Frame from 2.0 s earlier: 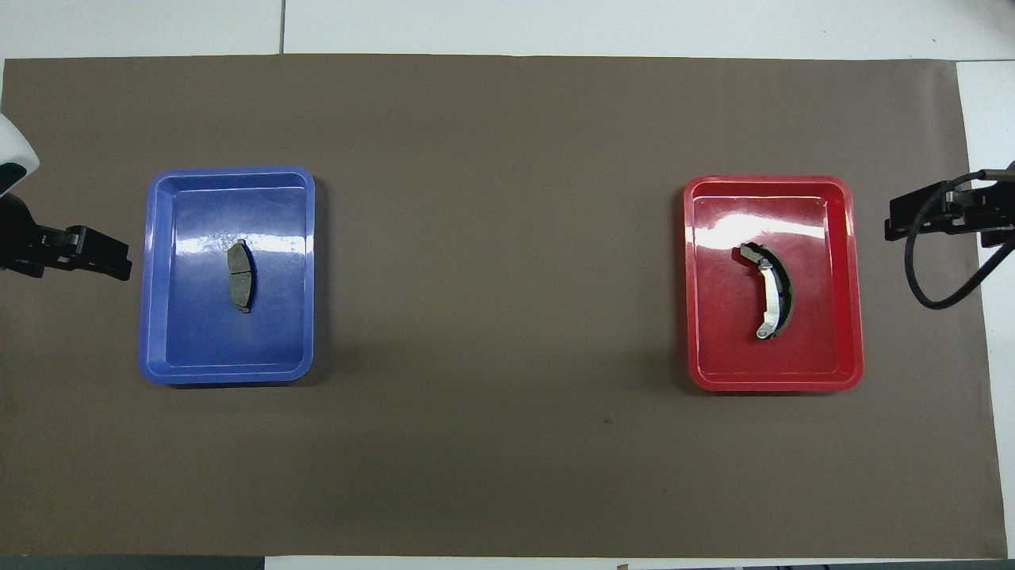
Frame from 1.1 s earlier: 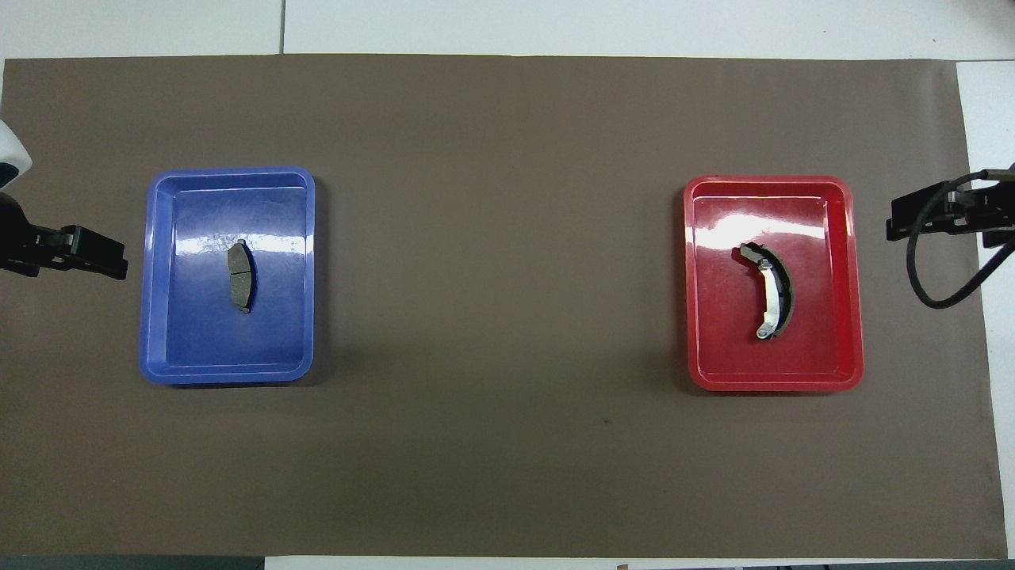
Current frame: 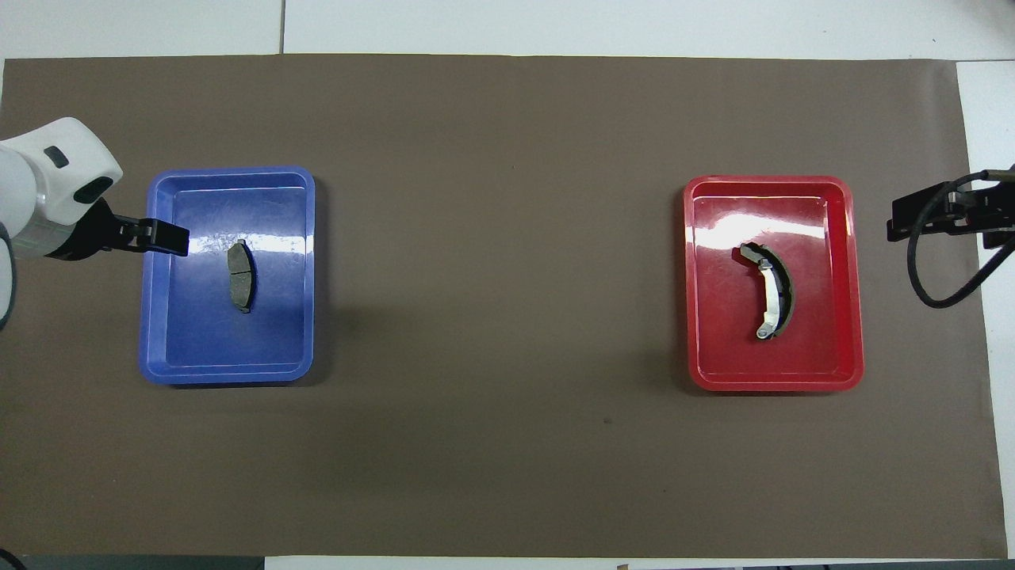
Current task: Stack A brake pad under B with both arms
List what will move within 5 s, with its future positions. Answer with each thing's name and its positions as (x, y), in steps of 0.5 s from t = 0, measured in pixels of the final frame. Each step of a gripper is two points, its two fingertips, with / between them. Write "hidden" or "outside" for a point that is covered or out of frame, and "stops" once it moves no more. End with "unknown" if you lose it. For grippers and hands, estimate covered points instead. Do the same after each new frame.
small dark grey brake pad: (239, 275) (239, 275) (239, 275) (239, 275) (284, 236) hidden (471, 287) stops
curved silver and black brake shoe: (771, 290) (771, 290) (771, 290) (771, 290) (771, 290) (771, 290) (771, 290) (771, 291) (768, 280) (661, 256) (544, 266)
robot's left gripper: (173, 243)/(101, 239) (235, 263)/(177, 259) (258, 292)/(207, 288) (247, 288)/(225, 287) (292, 251)/(268, 246) (461, 292)/(438, 289) (490, 306)/(458, 300) (456, 288)/(398, 281) (271, 254)/(205, 241) (152, 252)/(78, 235) (114, 270)/(33, 253)
robot's right gripper: (988, 235)/(896, 229) (985, 239)/(893, 233) (984, 242)/(893, 236) (889, 263)/(817, 266) (826, 278)/(767, 290) (818, 280)/(762, 291) (808, 281)/(756, 290) (790, 284)/(765, 289) (786, 273)/(761, 278) (684, 255)/(656, 257) (556, 268)/(529, 270)

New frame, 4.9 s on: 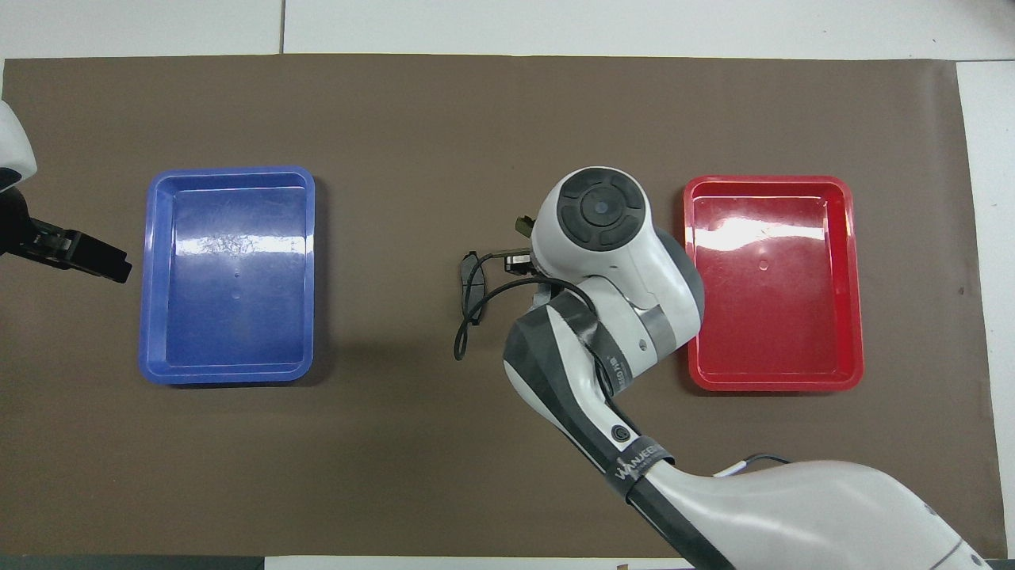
curved silver and black brake shoe: (544, 266) hidden hidden hidden hidden hidden hidden hidden hidden (484, 298) (484, 298)
robot's left gripper: (115, 269)/(34, 251) (117, 268)/(34, 257) (122, 253)/(38, 252) stops
robot's right gripper: (571, 266)/(543, 267) (521, 278)/(495, 280) (506, 288)/(480, 290) (504, 293)/(479, 295) (504, 293)/(479, 296) (510, 291)/(471, 295) (517, 289)/(463, 294) (530, 275)/(476, 280) (531, 267)/(476, 270) (627, 215)/(560, 205) (824, 180)/(743, 168)

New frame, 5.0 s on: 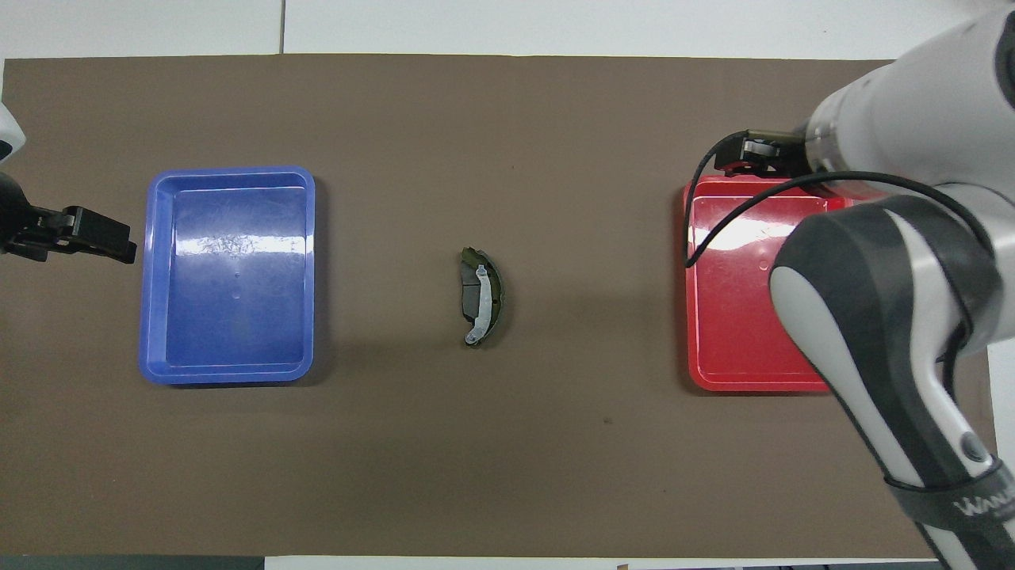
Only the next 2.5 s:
robot's right gripper: (824, 180)/(743, 168) (956, 228)/(865, 215) (977, 251)/(885, 236) (977, 257)/(886, 241) outside/(920, 238) outside/(923, 247)

